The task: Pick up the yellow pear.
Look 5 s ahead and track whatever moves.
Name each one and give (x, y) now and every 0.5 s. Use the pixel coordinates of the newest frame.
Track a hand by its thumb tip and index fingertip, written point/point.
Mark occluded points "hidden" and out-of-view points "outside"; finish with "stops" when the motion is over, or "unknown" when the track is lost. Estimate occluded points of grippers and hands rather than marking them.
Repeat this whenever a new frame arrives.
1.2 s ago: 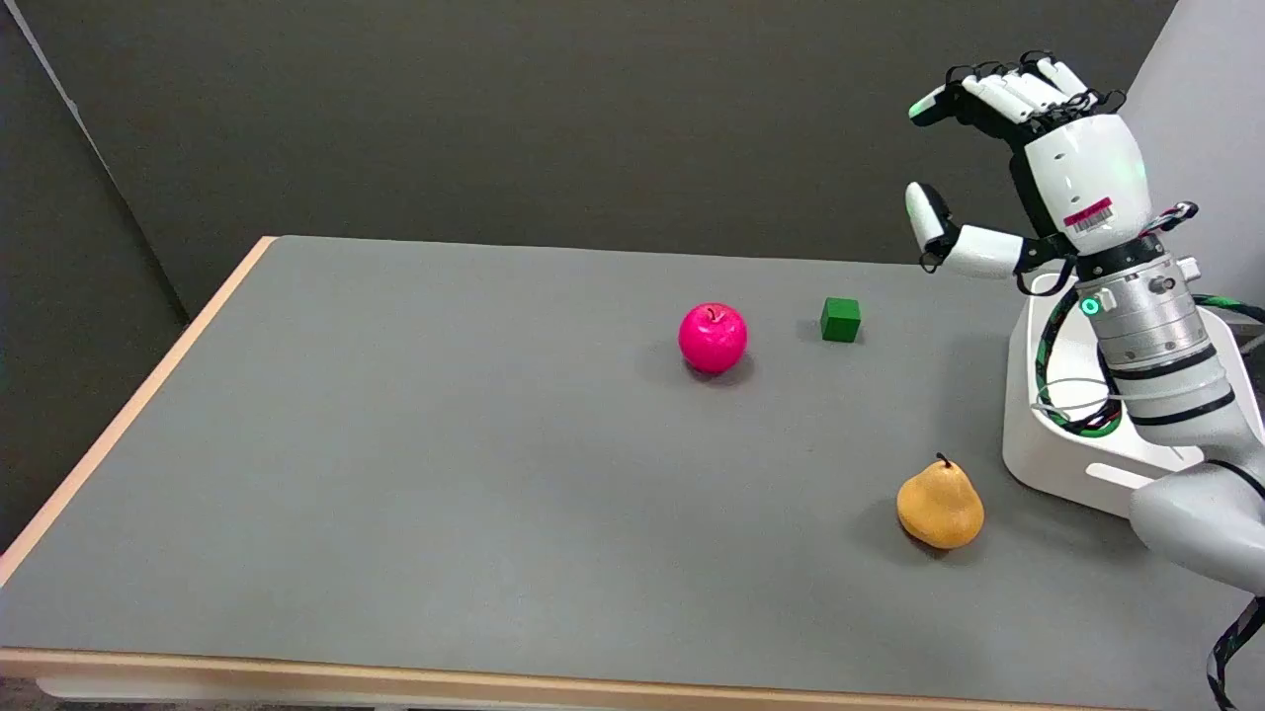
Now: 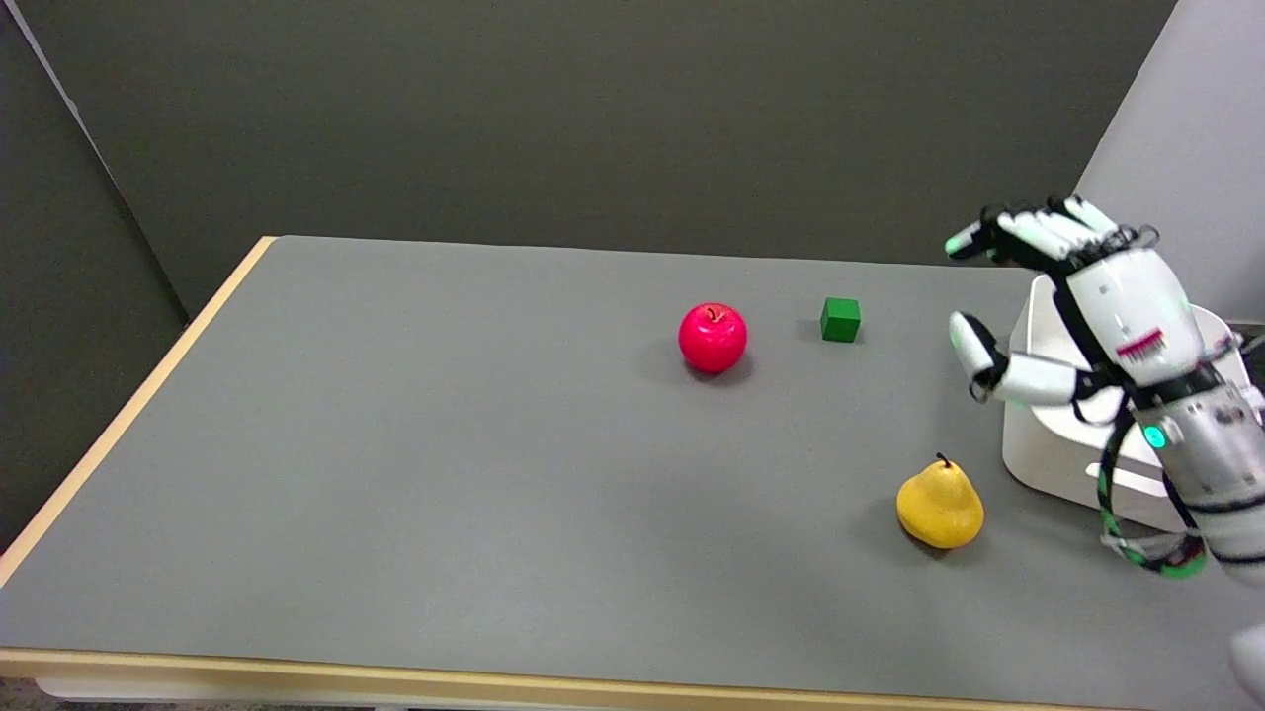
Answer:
white five-fingered robot hand: (957, 318)/(947, 249) (952, 409)/(943, 335) (938, 471)/(925, 389) (918, 502)/(900, 410) (905, 520)/(883, 424) (905, 510)/(888, 421) (907, 504)/(893, 421) (913, 512)/(898, 432) (911, 525)/(899, 447) (901, 526)/(901, 457) (891, 527)/(903, 467)

